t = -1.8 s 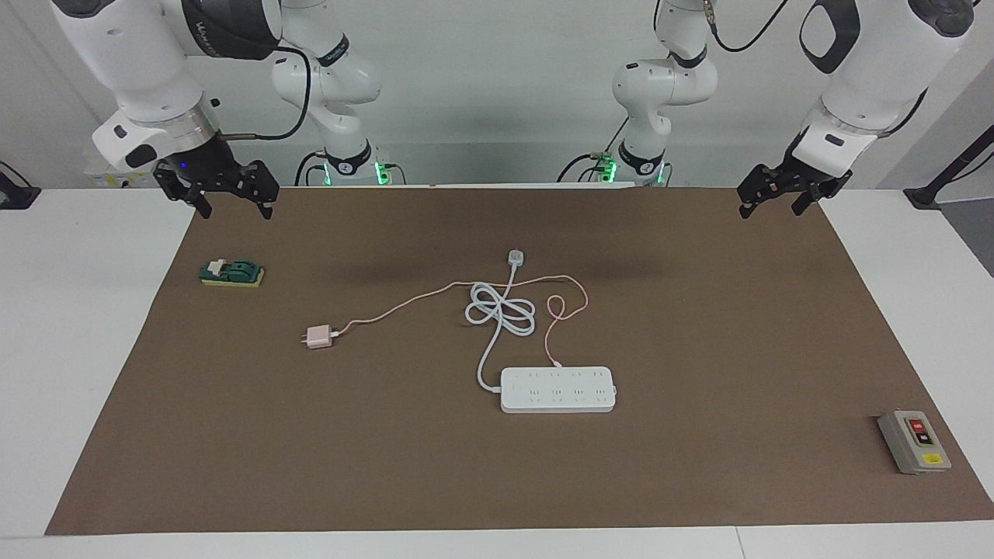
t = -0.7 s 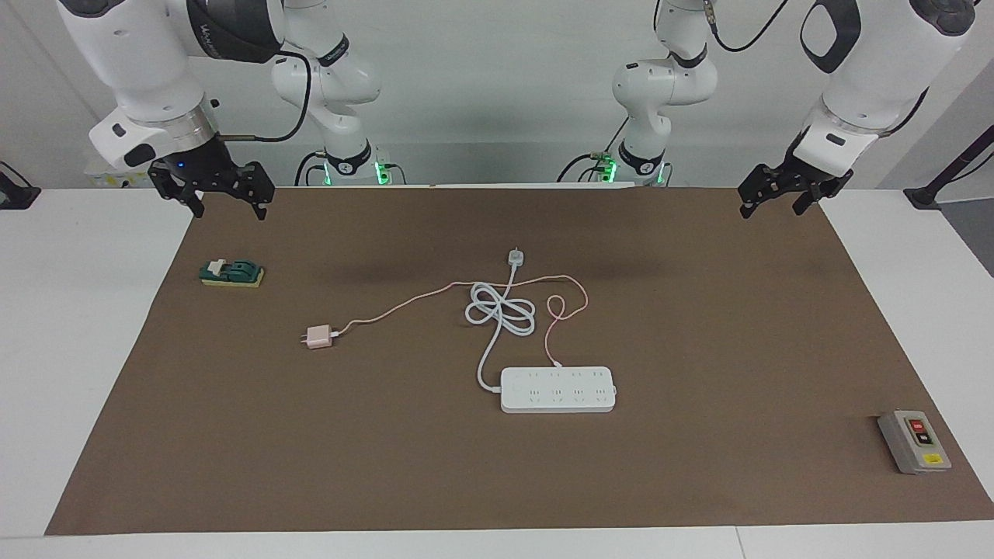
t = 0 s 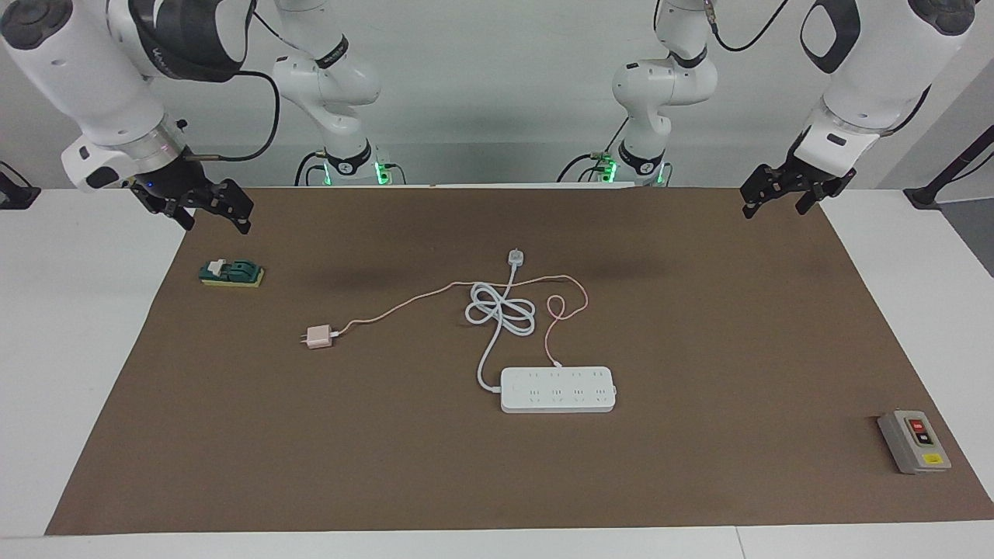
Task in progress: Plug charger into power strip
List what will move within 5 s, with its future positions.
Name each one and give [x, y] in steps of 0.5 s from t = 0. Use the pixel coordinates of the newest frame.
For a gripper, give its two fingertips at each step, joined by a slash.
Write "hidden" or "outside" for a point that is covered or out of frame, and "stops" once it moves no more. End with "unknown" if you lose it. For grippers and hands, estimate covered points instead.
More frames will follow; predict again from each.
pink charger with cable: [318, 337] [318, 337] [318, 337] [318, 337] [318, 337] [318, 337] [318, 337] [320, 331] [347, 327] [394, 320] [475, 309]
robot's left gripper: [750, 214]/[799, 209] [751, 213]/[799, 209] [750, 213]/[798, 209] [749, 215]/[798, 211] [746, 216]/[795, 212] [750, 214]/[800, 209] [754, 209]/[801, 203] [685, 196]/[723, 201] [648, 203]/[669, 224] [634, 231]/[641, 261] [654, 230]/[647, 265]
robot's right gripper: [210, 242]/[252, 252] [257, 278]/[278, 304] [286, 302]/[297, 336] [298, 311]/[304, 349] [302, 317]/[306, 356] [309, 315]/[315, 350] [312, 317]/[317, 352] [320, 327]/[323, 344] [334, 327]/[337, 346] [390, 312]/[393, 333] [475, 301]/[479, 323]

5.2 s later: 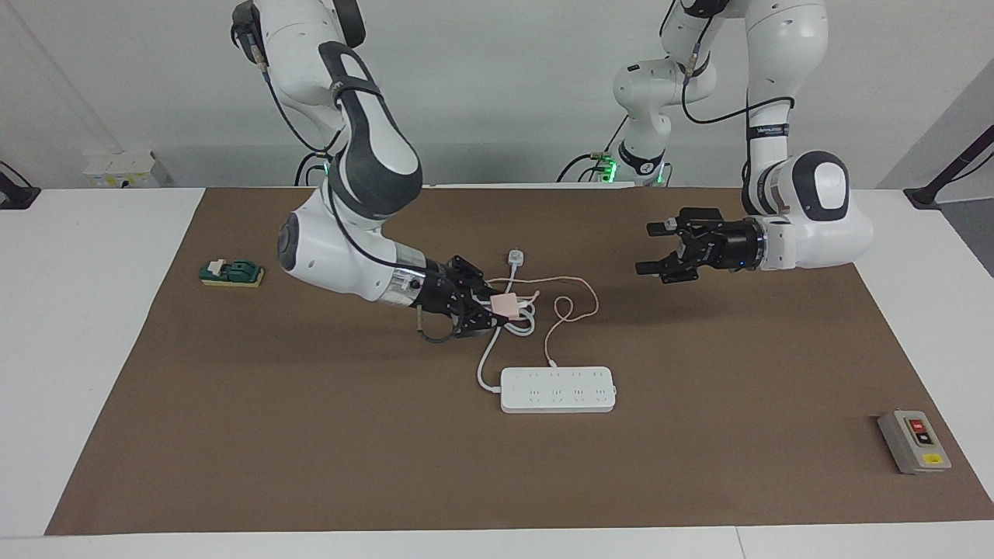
pink charger with cable: [505, 306] [514, 302] [573, 278] [575, 280] stops
robot's left gripper: [651, 234]/[639, 269] [631, 244]/[616, 279] [624, 267]/[612, 300] [618, 271]/[609, 303] [605, 254]/[600, 287] [585, 259]/[584, 290] [584, 261]/[582, 293] [582, 274]/[580, 305] [580, 274]/[578, 303] [573, 281]/[572, 292] [577, 277]/[576, 288]
robot's right gripper: [505, 298]/[509, 319] [552, 282]/[556, 304] [567, 272]/[572, 293] [570, 273]/[575, 294] [571, 278]/[575, 299] [571, 278]/[575, 299] [571, 278]/[575, 299] [571, 278]/[575, 299] [571, 278]/[575, 299] [572, 278]/[577, 299] [566, 266]/[574, 308]

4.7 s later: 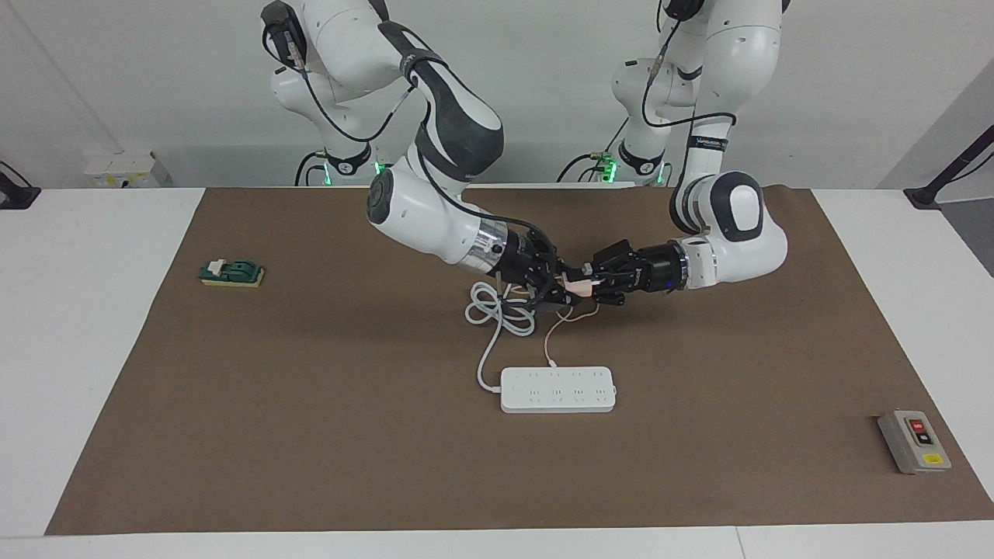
pink charger with cable: [578, 286] [579, 286] [619, 303] [660, 318] [694, 298] [750, 266] [719, 256] [677, 265] [637, 312] [617, 340] [597, 356]
robot's left gripper: [572, 278]/[571, 289] [586, 279]/[585, 291] [610, 307]/[611, 317] [654, 312]/[660, 319] [706, 263]/[715, 263] [734, 263]/[744, 258] [706, 256]/[710, 245] [678, 272]/[678, 260] [638, 335]/[634, 321] [611, 360]/[606, 347] [600, 366]/[596, 353]
robot's right gripper: [571, 275]/[576, 301] [560, 271]/[567, 314] [506, 297]/[502, 344] [445, 315]/[438, 361] [393, 323]/[404, 358] [323, 319]/[359, 334] [252, 301]/[306, 302] [208, 248]/[268, 246] [209, 218]/[267, 217] stops

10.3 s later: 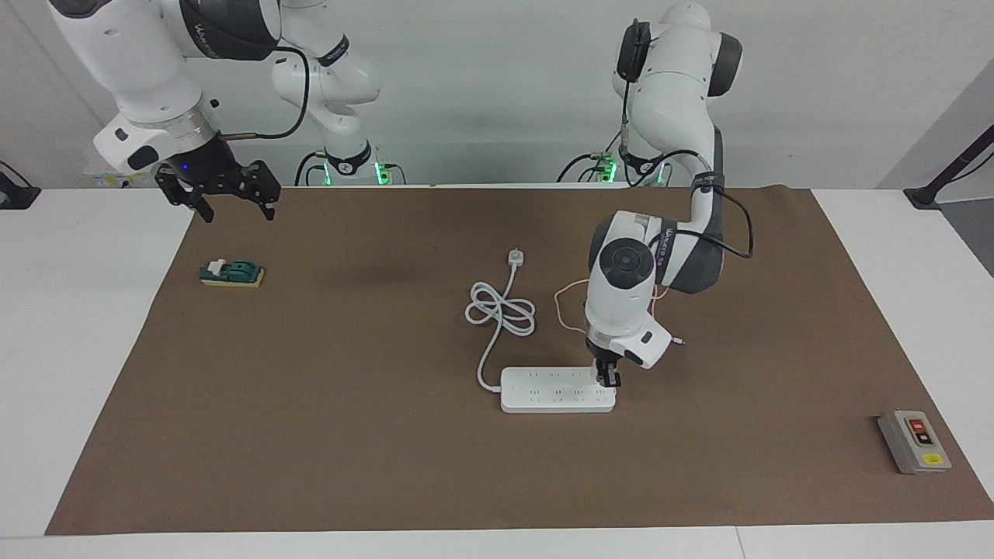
robot's left gripper: [603, 378]/[600, 364] [602, 377]/[599, 364] [601, 377]/[599, 364] [604, 380]/[603, 366] [608, 382]/[606, 369] [606, 381]/[604, 368] [599, 378]/[597, 365] [599, 378]/[598, 365] [608, 380]/[604, 341] [669, 348]/[670, 303] [766, 325]/[789, 291]

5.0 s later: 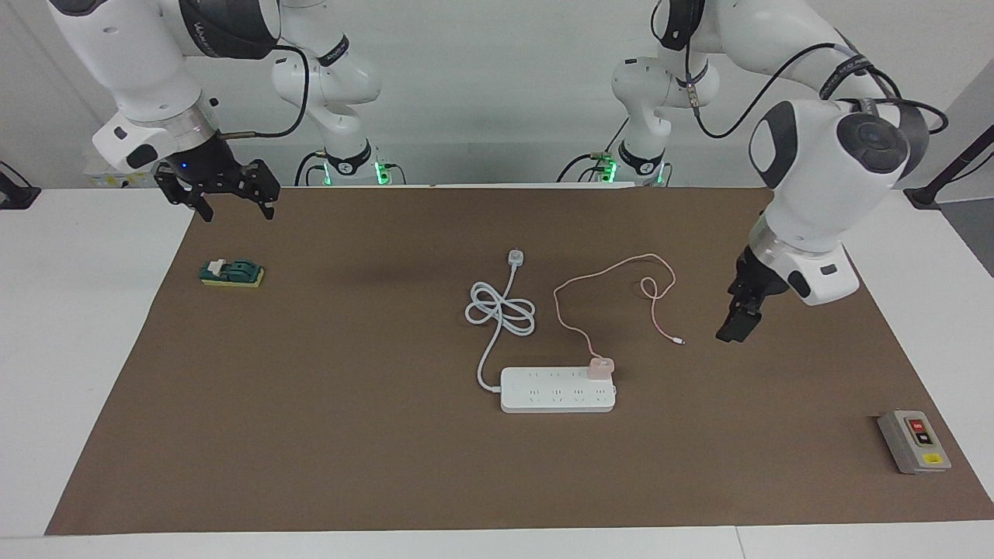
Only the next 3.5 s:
robot's left gripper: [766, 325]/[789, 291] [825, 256]/[867, 237] [817, 219]/[862, 206] [777, 227]/[825, 217] [766, 214]/[814, 205] [746, 209]/[795, 203] stops

